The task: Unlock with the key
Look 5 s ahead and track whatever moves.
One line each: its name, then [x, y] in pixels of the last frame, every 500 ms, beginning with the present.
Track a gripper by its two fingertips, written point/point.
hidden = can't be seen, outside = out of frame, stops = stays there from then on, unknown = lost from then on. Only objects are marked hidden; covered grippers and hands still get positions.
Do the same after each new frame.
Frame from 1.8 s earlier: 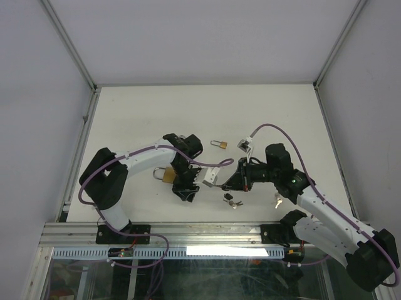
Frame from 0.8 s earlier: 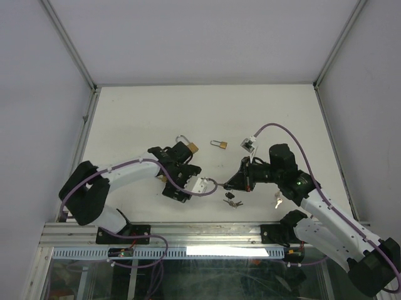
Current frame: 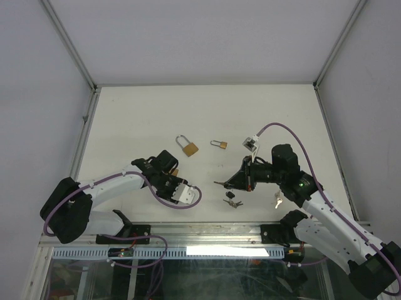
robot's left gripper: [177, 190]/[173, 198] [179, 190]/[179, 191] [182, 199]/[182, 199] [183, 187]/[183, 187] [181, 179]/[181, 185] [185, 167]/[186, 182] [191, 176]/[193, 196] [188, 182]/[189, 196] [190, 186]/[190, 190] [183, 170]/[181, 175] [180, 173]/[177, 177]

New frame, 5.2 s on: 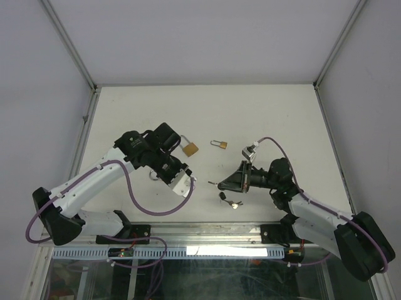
black padlock: hidden hidden hidden hidden hidden hidden hidden [190, 187] [198, 182] [204, 174] [207, 178]
black-headed key set: [221, 191] [223, 193] [225, 196] [228, 200] [229, 201] [229, 201] [228, 195] [233, 193] [236, 189] [237, 185] [238, 189]
robot's left gripper: [186, 178]/[182, 183] [193, 191]/[188, 195] [195, 203]/[190, 206] [195, 204]/[190, 207] [195, 203]/[190, 206] [195, 201]/[190, 205] [192, 196]/[187, 201] [190, 188]/[186, 192] [203, 179]/[200, 184] [206, 170]/[204, 175] [211, 179]/[209, 184]
robot's right gripper: [218, 185]/[218, 185] [220, 187]/[219, 187] [222, 190]/[222, 190] [224, 195]/[224, 195] [225, 197]/[225, 197] [225, 196]/[225, 196] [224, 191]/[224, 191] [230, 187]/[230, 187] [231, 186]/[231, 186] [233, 178]/[233, 178] [235, 186]/[235, 186]

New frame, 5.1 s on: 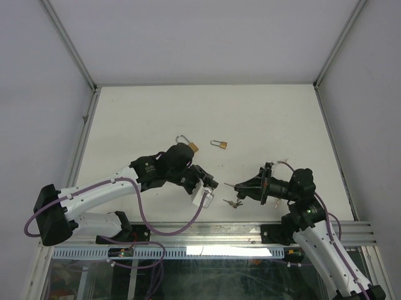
black padlock: [208, 180] [211, 178] [214, 177] [215, 176] [216, 176] [216, 176] [217, 175] [217, 173] stops
robot's left gripper: [212, 180]/[209, 185] [217, 176]/[214, 181] [218, 177]/[216, 182] [220, 175]/[218, 181] [221, 176]/[218, 181] [221, 176]/[218, 181] [222, 175]/[219, 180] [222, 173]/[220, 178] [222, 170]/[220, 175] stops
robot's right gripper: [234, 187]/[234, 187] [234, 191]/[234, 192] [234, 186]/[234, 186] [232, 186]/[232, 186] [232, 185]/[232, 186] [231, 184]/[231, 184] stops

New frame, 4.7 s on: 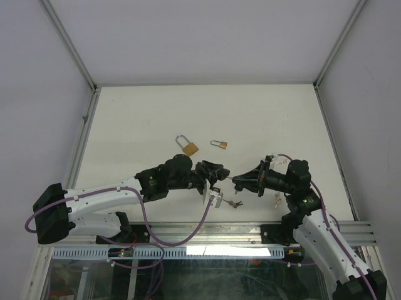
robot's right gripper: [232, 180]/[232, 180] [232, 182]/[232, 182] [233, 179]/[233, 179] [232, 176]/[232, 176] [234, 178]/[234, 178] [234, 184]/[234, 184] [235, 188]/[235, 188] [234, 183]/[234, 183] [234, 182]/[234, 182] [233, 180]/[233, 180] [233, 178]/[233, 178]

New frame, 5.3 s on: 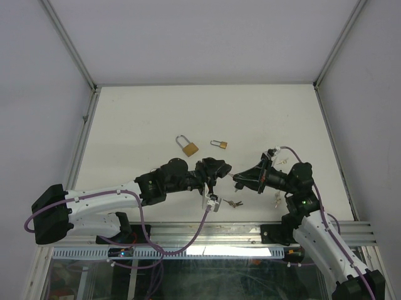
black padlock: [221, 165] [221, 163] [221, 161] [221, 159] [221, 155] [220, 160] [218, 169] [202, 181] [187, 167] [168, 135] [155, 133]
black-headed key set: [237, 182] [237, 178] [235, 177] [234, 173] [232, 167] [231, 168] hidden [204, 200] [200, 175] [182, 139] [167, 133]
robot's left gripper: [225, 165]/[224, 169] [226, 162]/[225, 166] [226, 160]/[225, 164] [228, 159]/[227, 163] [227, 154]/[227, 158] [225, 155]/[224, 159] [222, 169]/[220, 174] [201, 190]/[199, 195] [170, 184]/[171, 188] [157, 111]/[161, 114] [159, 134]/[162, 137]
robot's right gripper: [233, 177]/[233, 177] [232, 174]/[232, 174] [231, 173]/[231, 173] [231, 169]/[231, 169] [228, 162]/[228, 162] [226, 158]/[227, 162] [233, 166]/[240, 175] [239, 164]/[246, 161] [248, 162]/[258, 150] [251, 152]/[262, 140] [249, 152]/[259, 141]

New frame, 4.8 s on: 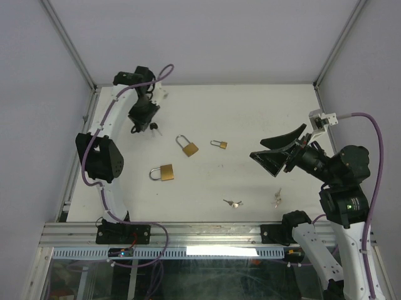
black padlock: [140, 126] [184, 146] [209, 160] [216, 163] [216, 163] [216, 162] [215, 161] [217, 164] stops
black-headed key set: [154, 127] [195, 147] [225, 164] [232, 165] [233, 170] [232, 173] [227, 172] [235, 164] [237, 168] stops
robot's left gripper: [140, 127]/[144, 130] [190, 151]/[192, 155] [214, 161]/[213, 166] [219, 166]/[218, 171] [220, 165]/[219, 171] [220, 163]/[220, 168] [216, 160]/[216, 166] [222, 165]/[222, 171] [226, 168]/[226, 174] stops
robot's right gripper: [251, 151]/[261, 139] [244, 158]/[252, 146] [241, 170]/[244, 155] [231, 166]/[233, 156] [229, 164]/[229, 163] [228, 162]/[228, 162] [224, 160]/[224, 160] [233, 172]/[239, 152] [223, 176]/[225, 159] [224, 177]/[224, 163] [224, 173]/[225, 166]

